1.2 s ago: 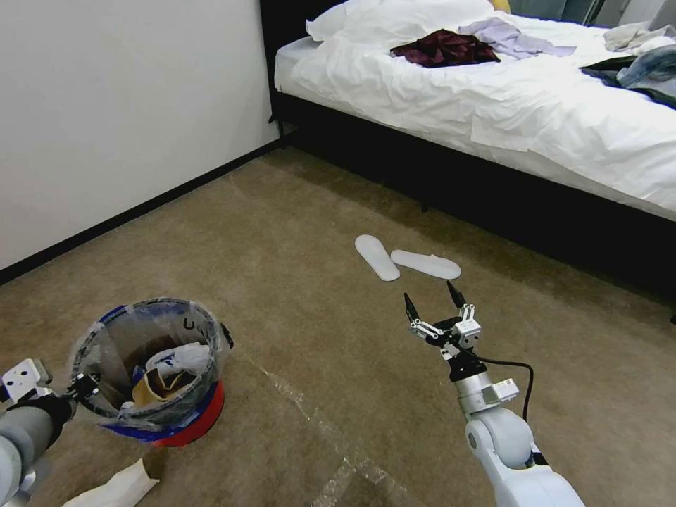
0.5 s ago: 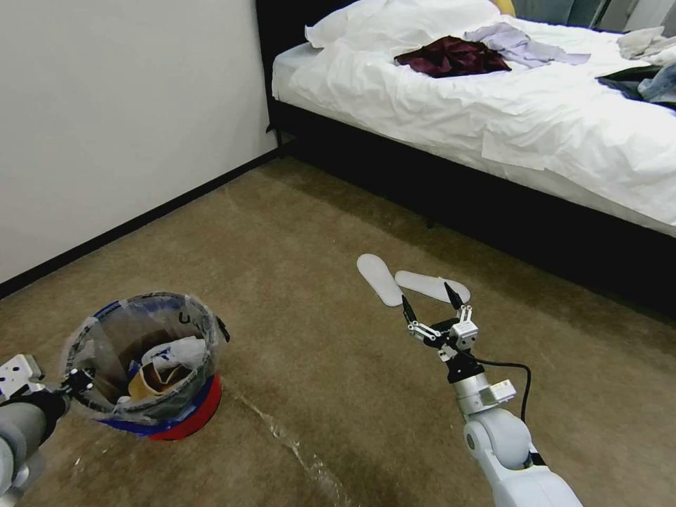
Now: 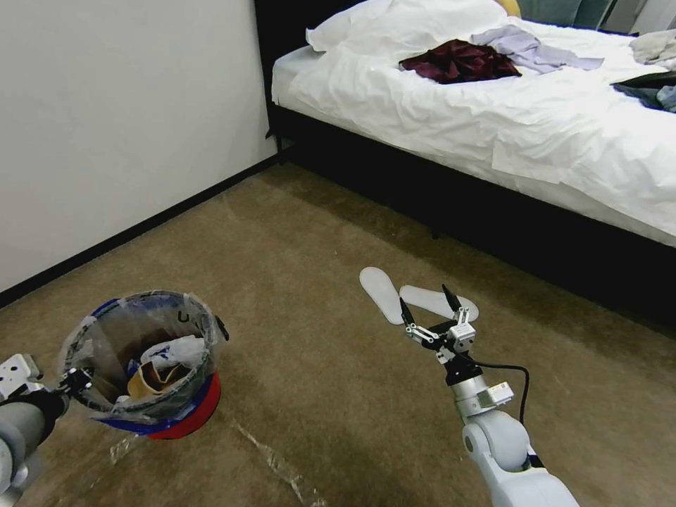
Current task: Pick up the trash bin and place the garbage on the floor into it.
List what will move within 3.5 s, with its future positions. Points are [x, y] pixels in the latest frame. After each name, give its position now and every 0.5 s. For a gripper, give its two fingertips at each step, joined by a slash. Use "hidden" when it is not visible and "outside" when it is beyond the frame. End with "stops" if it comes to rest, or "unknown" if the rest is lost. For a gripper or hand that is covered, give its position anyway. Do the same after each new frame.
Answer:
robot's left gripper: [90, 371]/[90, 370] [91, 369]/[91, 369] [90, 368]/[90, 367] [91, 368]/[91, 367] [91, 366]/[92, 366] [95, 366]/[95, 365] [98, 363]/[98, 362] [99, 361]/[100, 361]
robot's right gripper: [445, 287]/[403, 300] [446, 289]/[404, 302] [451, 287]/[407, 299] [451, 288]/[408, 300] [457, 285]/[414, 296] [467, 288]/[423, 299] [474, 285]/[430, 295] [477, 292]/[433, 302]

